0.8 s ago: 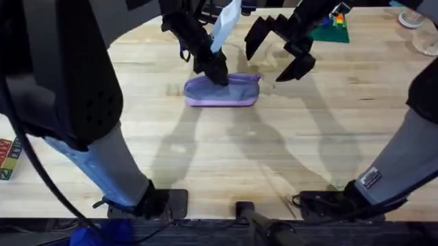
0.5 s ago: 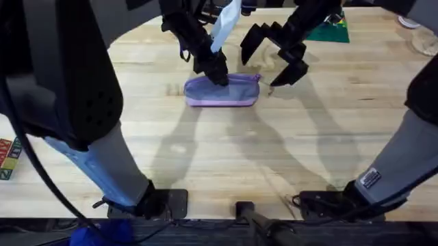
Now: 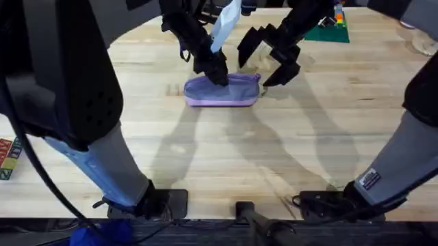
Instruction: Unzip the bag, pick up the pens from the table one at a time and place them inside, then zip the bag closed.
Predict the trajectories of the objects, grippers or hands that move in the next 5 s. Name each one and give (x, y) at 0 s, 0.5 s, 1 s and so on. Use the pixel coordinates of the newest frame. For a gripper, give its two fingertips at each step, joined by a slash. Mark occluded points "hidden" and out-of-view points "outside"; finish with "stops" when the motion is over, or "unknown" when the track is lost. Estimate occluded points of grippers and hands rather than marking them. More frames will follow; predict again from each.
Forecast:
robot's left gripper: (228, 81)/(228, 81) (228, 81)/(228, 81) (228, 81)/(228, 81) (230, 81)/(230, 81) (230, 81)/(230, 81) (230, 81)/(230, 81) (231, 81)/(231, 82) (231, 81)/(231, 81) (231, 81)/(231, 81) (231, 81)/(231, 81) (229, 70)/(231, 93)
robot's right gripper: (244, 66)/(264, 83) (255, 76)/(256, 77) (257, 77)/(257, 77) (264, 77)/(264, 77) (268, 78)/(268, 78) (269, 79)/(269, 79) (271, 96)/(271, 96) (274, 106)/(274, 106) (275, 98)/(276, 99) (275, 54)/(305, 67) (280, 51)/(313, 61)

